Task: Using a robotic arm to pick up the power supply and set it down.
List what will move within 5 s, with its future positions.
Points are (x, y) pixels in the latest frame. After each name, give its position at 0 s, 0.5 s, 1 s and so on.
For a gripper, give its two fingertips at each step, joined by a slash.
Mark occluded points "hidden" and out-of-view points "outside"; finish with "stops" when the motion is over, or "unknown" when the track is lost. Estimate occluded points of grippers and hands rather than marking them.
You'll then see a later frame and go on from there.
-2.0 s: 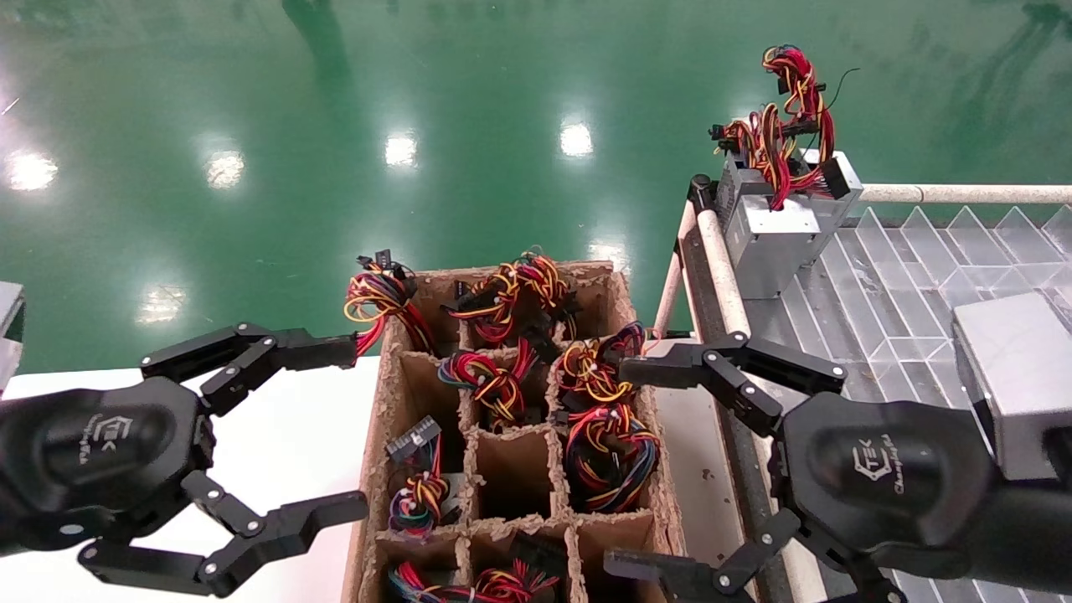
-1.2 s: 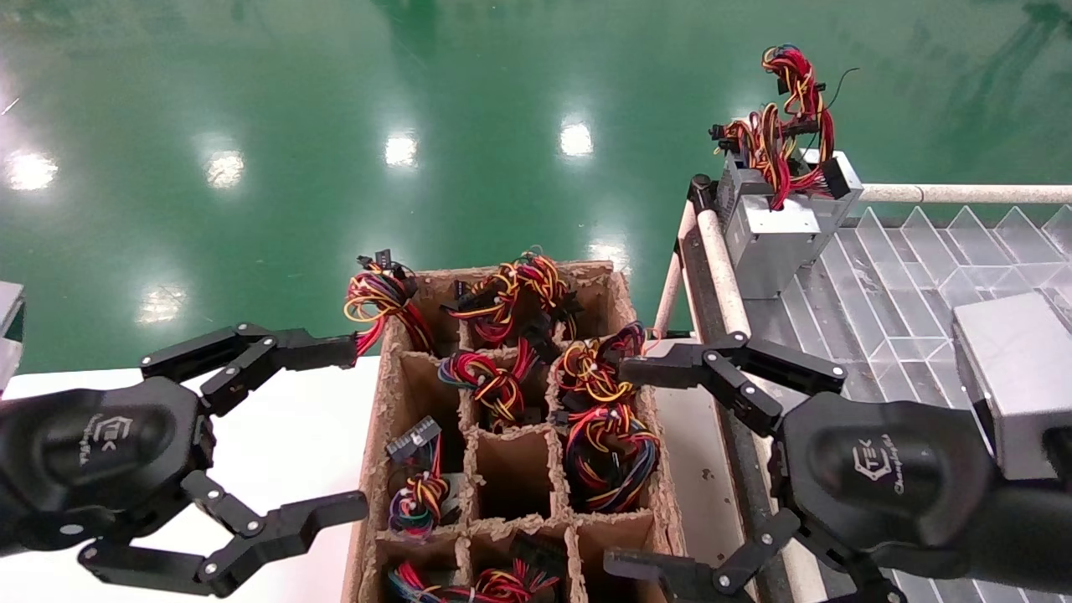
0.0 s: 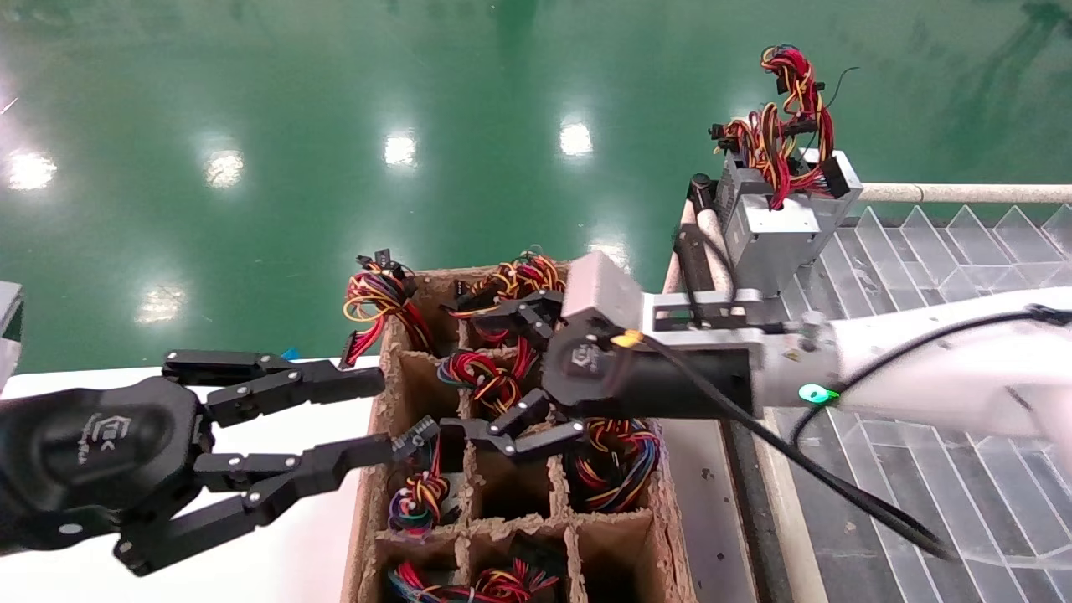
grey power supply with coloured cables: (498, 395) (498, 395) (498, 395) (500, 393) (502, 391) (505, 377) (513, 304) (587, 192) (714, 125) (797, 152) (870, 175)
robot's left gripper: (383, 447)/(376, 371) (388, 417)/(385, 395) stops
robot's right gripper: (467, 421)/(490, 338) (449, 409)/(472, 339) (451, 413)/(467, 364) (462, 403)/(468, 383) (470, 386)/(472, 380) (460, 333)/(461, 327) (466, 205)/(465, 196) outside outside (884, 16)/(888, 9) (921, 19)/(925, 12)

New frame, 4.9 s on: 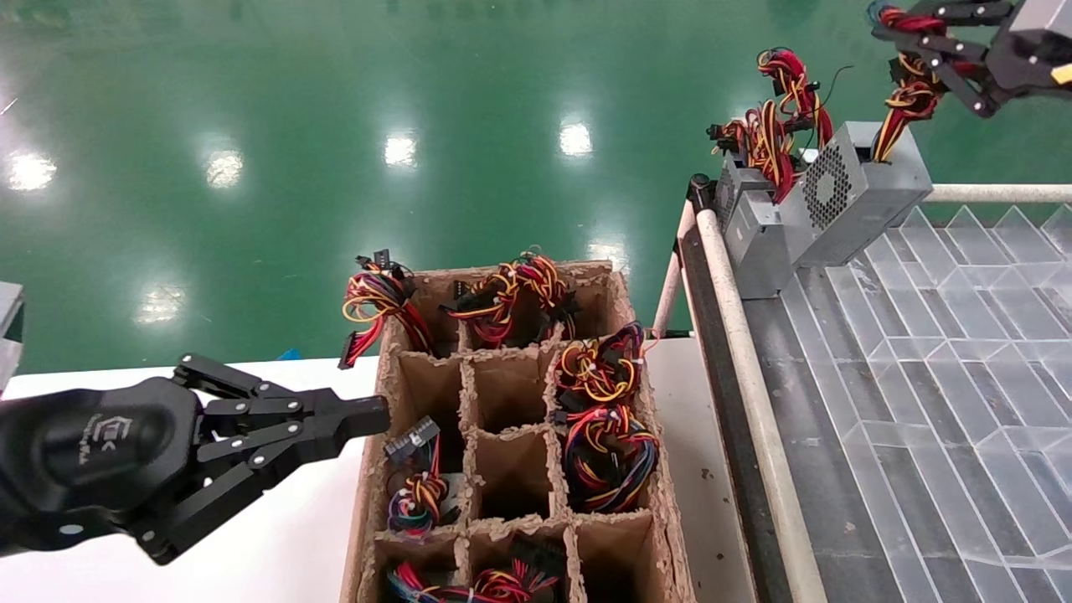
grey power supply with coloured cables: (864, 174) (894, 178) (906, 188) (961, 189) (907, 212) (860, 230) (845, 231) (835, 228) stops
robot's right gripper: (911, 22)/(915, 15) (963, 32)/(967, 25) (992, 46)/(997, 39) (1028, 31)/(1033, 24) (928, 92)/(931, 86) (878, 107)/(881, 101) (837, 121)/(840, 117) (820, 128)/(823, 123) (809, 125)/(816, 113) (776, 114)/(800, 73) (748, 137)/(793, 69)

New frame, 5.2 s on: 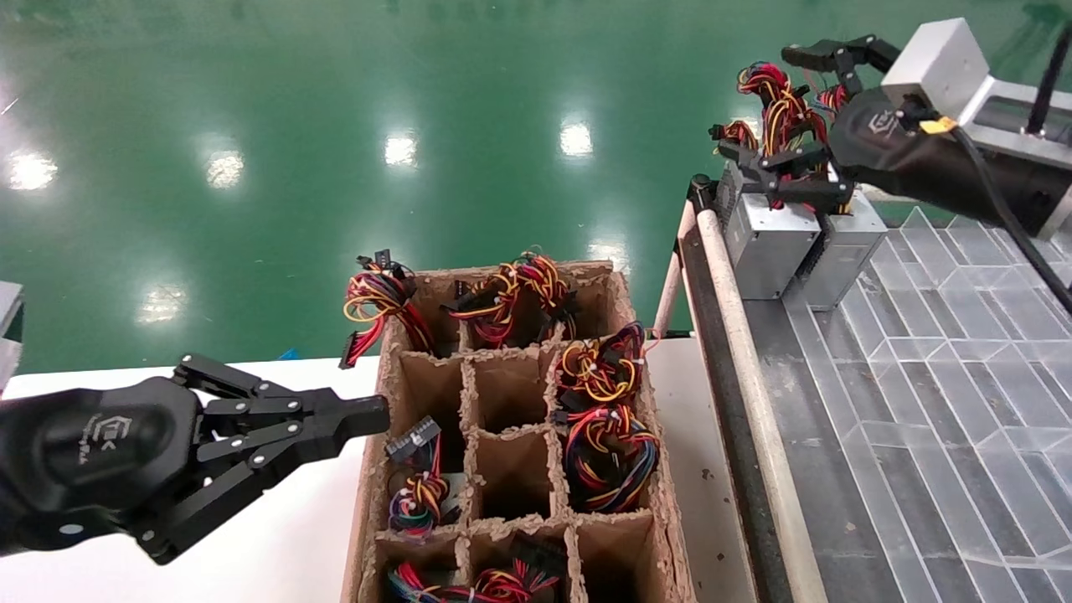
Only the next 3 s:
robot's left gripper: (387, 409)/(386, 402) (387, 417)/(385, 394) (383, 447)/(376, 370) (368, 481)/(358, 349) (359, 495)/(350, 342) stops
robot's right gripper: (736, 154)/(785, 80) (701, 221)/(747, 138) (662, 358)/(690, 254) (640, 585)/(642, 422) (641, 591)/(642, 426) (641, 573)/(644, 414) (641, 568)/(645, 411)

